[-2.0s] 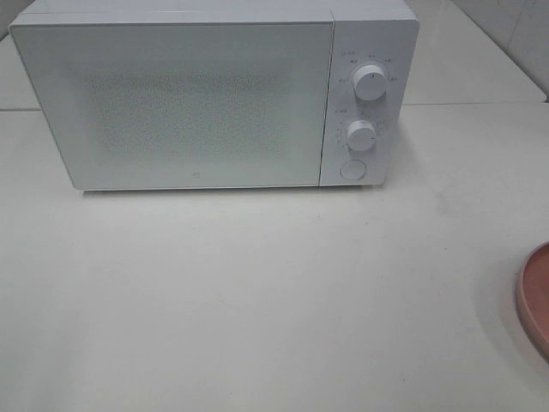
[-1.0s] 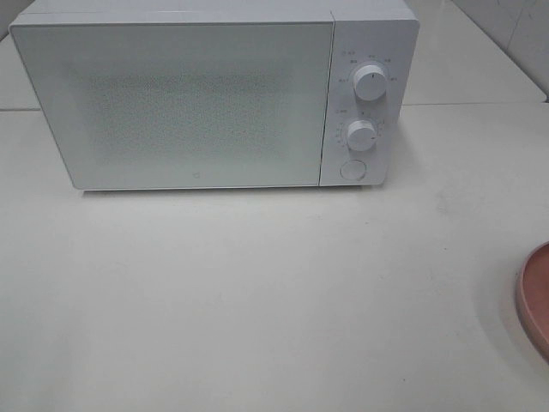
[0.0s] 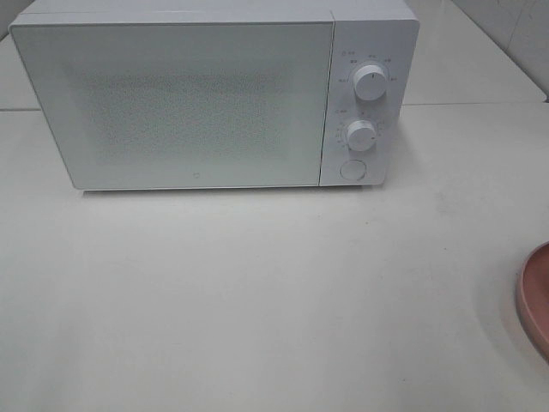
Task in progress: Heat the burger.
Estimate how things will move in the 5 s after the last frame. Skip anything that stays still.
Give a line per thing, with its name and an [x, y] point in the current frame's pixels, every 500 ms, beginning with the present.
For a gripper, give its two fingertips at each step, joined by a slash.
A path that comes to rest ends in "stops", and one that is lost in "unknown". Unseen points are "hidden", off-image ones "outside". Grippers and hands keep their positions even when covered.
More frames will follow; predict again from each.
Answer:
black robot gripper: outside outside outside [499, 122]/[508, 120] [440, 145]/[448, 144] [388, 168]/[396, 167] [366, 176]/[373, 177] [378, 169]/[385, 172] [385, 172]/[388, 178] [385, 190]/[387, 198] [381, 203]/[383, 210]

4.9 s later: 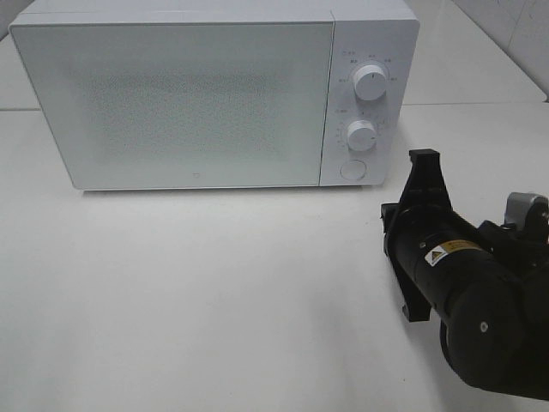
white microwave door: [184, 106] [184, 106] [184, 106] [184, 106] [184, 106] [175, 122] [164, 142] [134, 168] [90, 193] [70, 203] [70, 203]
black robot gripper: [385, 206]/[387, 214] [366, 189]/[367, 197] [359, 176]/[360, 183] [356, 172]/[356, 179] [352, 168]/[352, 174] [349, 167]/[350, 173] [348, 167]/[348, 173] [347, 167]/[347, 173] [348, 166]/[349, 172] [350, 166]/[351, 173] [347, 181]/[350, 187]

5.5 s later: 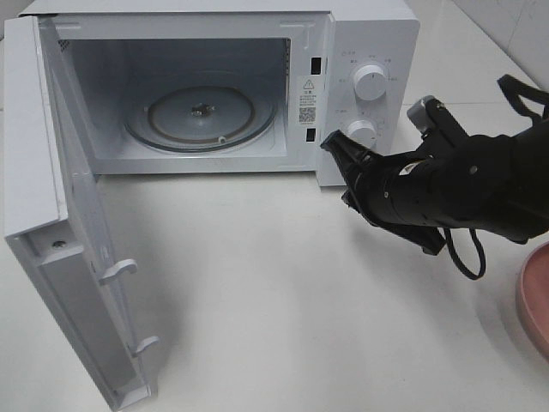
black robot gripper: [345, 196]/[349, 201] [382, 242]/[399, 244] [419, 288]/[449, 287] [475, 302]/[514, 297] [511, 303]/[545, 292] [499, 313]/[547, 293] [485, 330]/[544, 303] [489, 344]/[545, 315] [510, 345]/[538, 327] [528, 342]/[538, 333] [539, 336]/[547, 327]

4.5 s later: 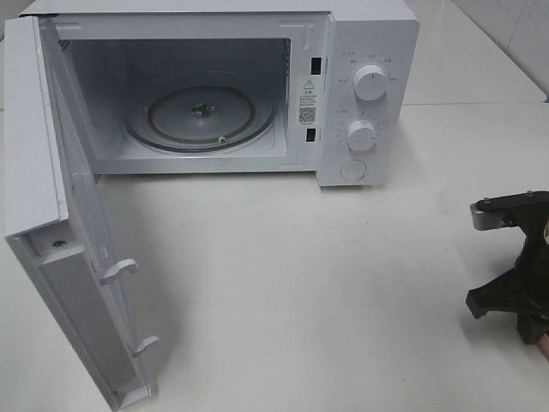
pink plate: [547, 307] [547, 302] [547, 296] [547, 293] [545, 288] [541, 280] [522, 271] [487, 267] [436, 263] [385, 254] [348, 243]
burger: hidden hidden hidden hidden hidden hidden [511, 213] [477, 217] [413, 222] [356, 217] [310, 211]
black robot gripper: [528, 342]/[538, 333] [539, 336]/[547, 327] [543, 329]/[547, 321] [531, 330]/[540, 321] [516, 339]/[525, 329] [512, 341]/[519, 329] [498, 342]/[503, 328] [479, 317]/[483, 320] [452, 262]/[457, 280] [418, 227]/[424, 247] [383, 213]/[391, 232]

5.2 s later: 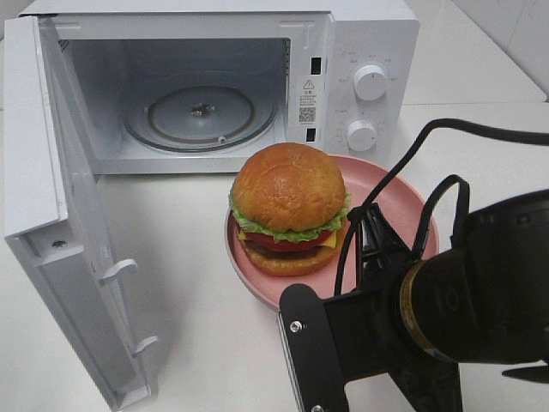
pink plate: [331, 238] [307, 224] [294, 210] [278, 194] [265, 180] [251, 166] [234, 159] [214, 150] [208, 141] [202, 122] [195, 114]
burger: [289, 209] [264, 202] [251, 189] [238, 170] [226, 156] [215, 142] [198, 137] [184, 129] [179, 120] [170, 98] [164, 88]
black robot gripper: [367, 207]/[376, 226] [339, 190]/[348, 209] [332, 164]/[340, 183] [320, 145]/[328, 163] [303, 134]/[311, 152] [287, 123]/[294, 141] [262, 118]/[269, 135] [240, 107]/[246, 124] [229, 103]/[234, 120] [221, 105]/[224, 120] [212, 103]/[216, 118]

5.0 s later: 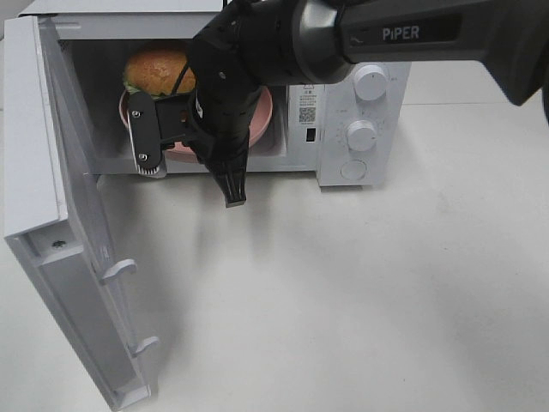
burger: [164, 88] [160, 84] [169, 82] [176, 81] [180, 82] stops
black robot gripper: [213, 103]/[216, 118] [204, 103]/[208, 118] [208, 103]/[211, 118] [212, 103]/[214, 118] [211, 99]/[213, 126] [214, 96]/[212, 142] [220, 100]/[205, 167] [231, 98]/[214, 166] [250, 105]/[234, 165] [290, 122]/[269, 187] [357, 158]/[317, 235]

